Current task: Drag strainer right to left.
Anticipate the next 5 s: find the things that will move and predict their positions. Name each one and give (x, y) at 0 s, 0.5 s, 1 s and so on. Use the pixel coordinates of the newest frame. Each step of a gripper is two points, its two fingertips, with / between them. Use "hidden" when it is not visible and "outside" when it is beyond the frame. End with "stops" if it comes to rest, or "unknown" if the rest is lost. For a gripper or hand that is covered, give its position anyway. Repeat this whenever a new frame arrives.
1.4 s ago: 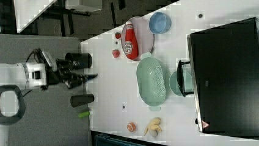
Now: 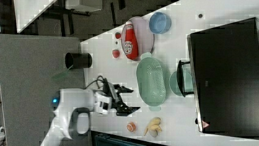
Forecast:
green oval strainer: (151, 81) (151, 81) (151, 82) (150, 84) (144, 85) (137, 85) (129, 86) (121, 86) (115, 86) (111, 87) (110, 86)
black robot gripper: (133, 91)/(140, 108) (140, 79)/(146, 95) (153, 82)/(156, 98) (154, 82)/(156, 98) (146, 83)/(148, 98) (138, 83)/(140, 97) (130, 82)/(131, 97) (122, 82)/(123, 96) (116, 83)/(118, 96) (110, 83)/(112, 96) (102, 81)/(105, 94)

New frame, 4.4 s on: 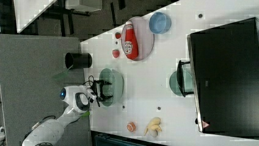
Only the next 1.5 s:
black robot gripper: (112, 83)/(113, 96) (103, 82)/(106, 94) (95, 80)/(99, 93) (88, 78)/(93, 92)

